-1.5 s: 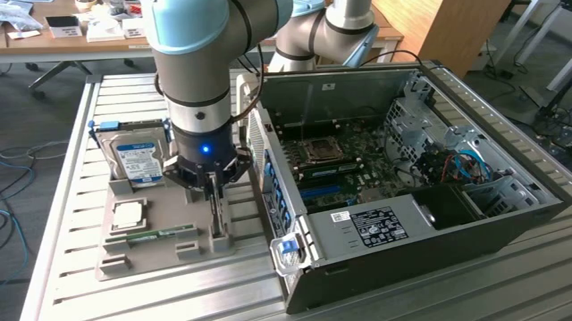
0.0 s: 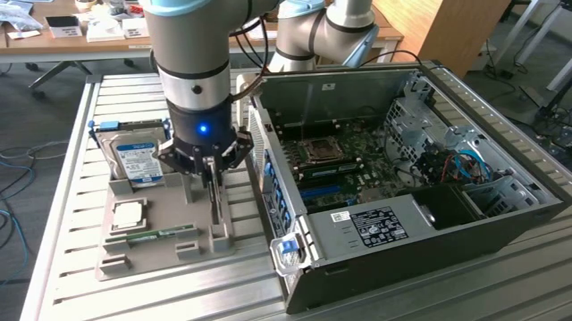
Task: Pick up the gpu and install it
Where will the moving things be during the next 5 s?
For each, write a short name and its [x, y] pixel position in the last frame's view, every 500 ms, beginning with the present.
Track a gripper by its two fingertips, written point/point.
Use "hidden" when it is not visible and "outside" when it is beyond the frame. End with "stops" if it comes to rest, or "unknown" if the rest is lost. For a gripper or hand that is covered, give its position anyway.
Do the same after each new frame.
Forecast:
graphics card: [214, 188] [213, 182] [212, 176] [211, 171] [210, 166] [210, 161] [210, 158] [210, 155] [209, 152] [209, 149] [209, 143]
gripper: [218, 182]/[207, 184] [217, 177]/[206, 178] [217, 171]/[206, 173] [216, 166]/[205, 167] [216, 161]/[204, 162] [215, 155]/[203, 157] [215, 150]/[202, 151] [214, 148]/[202, 150] [214, 148]/[202, 150] [214, 146]/[202, 148] [214, 141]/[201, 142]

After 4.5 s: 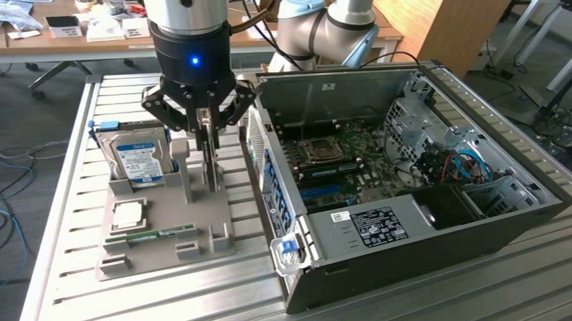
graphics card: [209, 149] [209, 143] [208, 137] [208, 130] [207, 123] [206, 117] [206, 114] [206, 110] [205, 107] [205, 104] [206, 102]
gripper: [214, 146]/[202, 148] [214, 141]/[201, 142] [213, 135]/[200, 136] [212, 128]/[199, 129] [212, 121]/[198, 122] [211, 115]/[197, 116] [211, 109]/[197, 111] [210, 105]/[196, 106] stops

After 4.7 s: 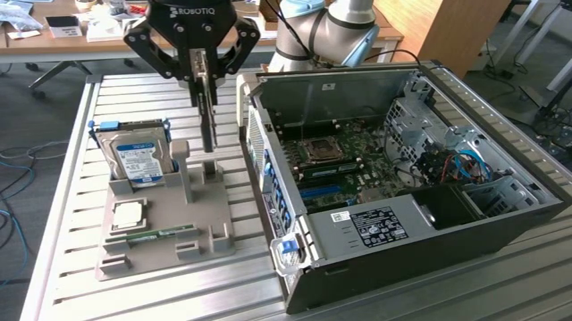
graphics card: [205, 103] [208, 102] [210, 102] [214, 101] [217, 101] [221, 101] [225, 100] [229, 100] [232, 100] [236, 99] [240, 99]
gripper: [211, 103]/[197, 104] [213, 103]/[199, 104] [216, 103]/[202, 104] [219, 102]/[205, 104] [222, 102]/[208, 103] [226, 102]/[212, 103] [229, 101]/[216, 102] [233, 101]/[219, 102] [236, 101]/[223, 102] [240, 100]/[226, 101] [243, 100]/[230, 101]

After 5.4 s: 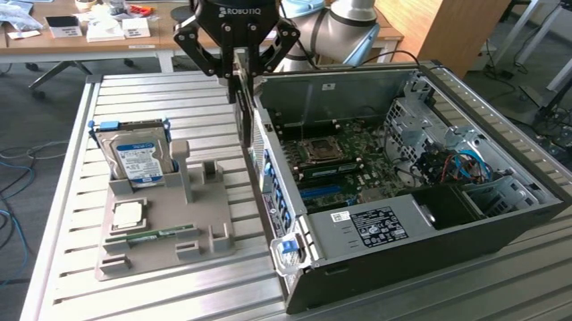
graphics card: [244, 99] [248, 99] [253, 98] [259, 97] [265, 97] [271, 96] [277, 96] [283, 95] [289, 95] [293, 95] [296, 95]
gripper: [246, 100]/[233, 101] [250, 99]/[237, 100] [256, 99]/[243, 100] [262, 98]/[249, 99] [268, 98]/[255, 99] [273, 97]/[261, 98] [278, 97]/[266, 98] [284, 96]/[271, 97] [288, 96]/[276, 97] [293, 95]/[281, 96] [297, 95]/[285, 96]

